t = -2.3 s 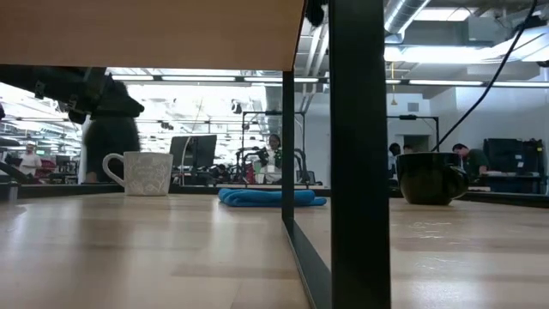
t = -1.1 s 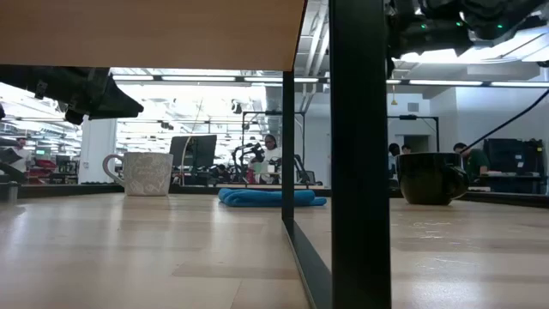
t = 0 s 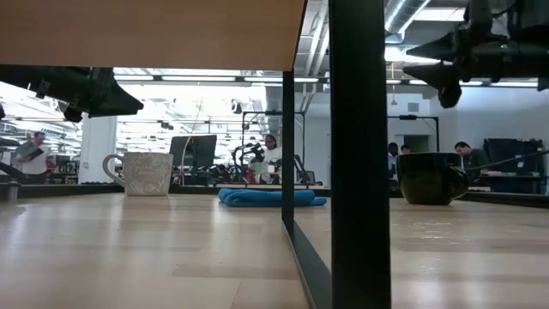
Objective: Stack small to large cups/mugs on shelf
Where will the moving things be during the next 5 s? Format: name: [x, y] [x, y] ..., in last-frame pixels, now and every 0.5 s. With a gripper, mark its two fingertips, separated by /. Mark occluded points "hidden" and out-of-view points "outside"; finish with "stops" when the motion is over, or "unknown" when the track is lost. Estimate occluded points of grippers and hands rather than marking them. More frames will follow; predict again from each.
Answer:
robot's left gripper: [136, 115]/[142, 112] [136, 115]/[142, 111] [137, 104]/[143, 101] [121, 85]/[128, 83] [125, 63]/[132, 64] [89, 71]/[94, 73] [101, 95]/[103, 98] [100, 103]/[102, 104] [84, 116]/[84, 116] [83, 115]/[83, 117] [75, 112]/[76, 116]
robot's right gripper: [409, 52]/[405, 69] [419, 50]/[415, 67] [418, 56]/[415, 73] [417, 59]/[416, 75] stops

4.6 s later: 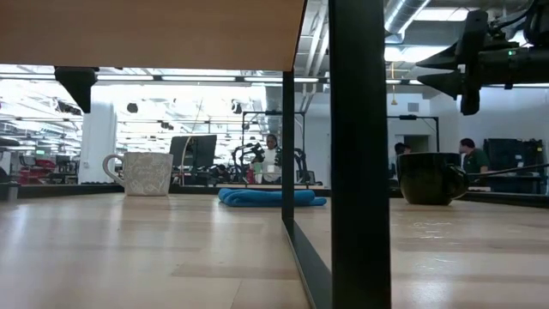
robot's left gripper: [83, 115]/[83, 117] [76, 111]/[77, 116] [77, 121]/[76, 123] [98, 119]/[100, 118] [109, 111]/[111, 108] [103, 121]/[104, 117] [100, 134]/[102, 131] [102, 134]/[104, 131] [110, 132]/[111, 130] [112, 139]/[116, 138] [122, 148]/[126, 149]
robot's right gripper: [417, 63]/[418, 78] [417, 63]/[418, 78] [417, 65]/[419, 80] [416, 65]/[418, 80] [416, 68]/[418, 82] [416, 79]/[420, 92] [416, 78]/[420, 92] [416, 78]/[420, 92] [416, 79]/[420, 93] stops

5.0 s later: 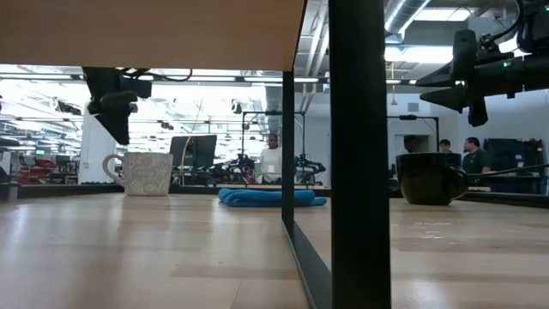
white patterned mug: [144, 173] [144, 173] [139, 173] [142, 172] [154, 169] [154, 170] stops
robot's left gripper: [122, 148]/[126, 149] [140, 152]/[141, 153] [141, 166]/[142, 168] [157, 165]/[158, 165] [167, 157]/[167, 157] [166, 159]/[167, 159] [169, 162]/[170, 162] [170, 162]/[171, 162] [169, 163]/[173, 161] [163, 134]/[167, 132] [118, 129]/[122, 128]

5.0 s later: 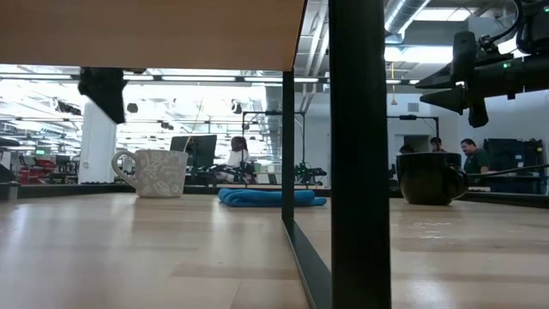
robot's left gripper: [118, 129]/[122, 128] [111, 155]/[115, 155] [107, 172]/[110, 173] [136, 165]/[140, 166] stops

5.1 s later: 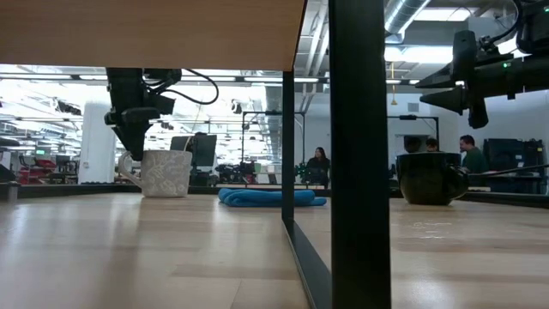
white patterned mug: [161, 173] [160, 168] [161, 128] [169, 98] [176, 68] [152, 47] hidden hidden hidden hidden hidden
robot's left gripper: [138, 165]/[139, 165] [139, 158]/[140, 158] [138, 117]/[139, 116] [140, 85]/[144, 83] [141, 56]/[145, 53] [115, 17]/[119, 13] outside outside outside outside outside
robot's right gripper: [416, 85]/[420, 99] [416, 84]/[420, 99] [416, 84]/[420, 99] [416, 84]/[421, 98] [416, 86]/[421, 100] [417, 88]/[423, 102] [417, 89]/[423, 102] [417, 90]/[423, 103] [417, 93]/[424, 106] stops

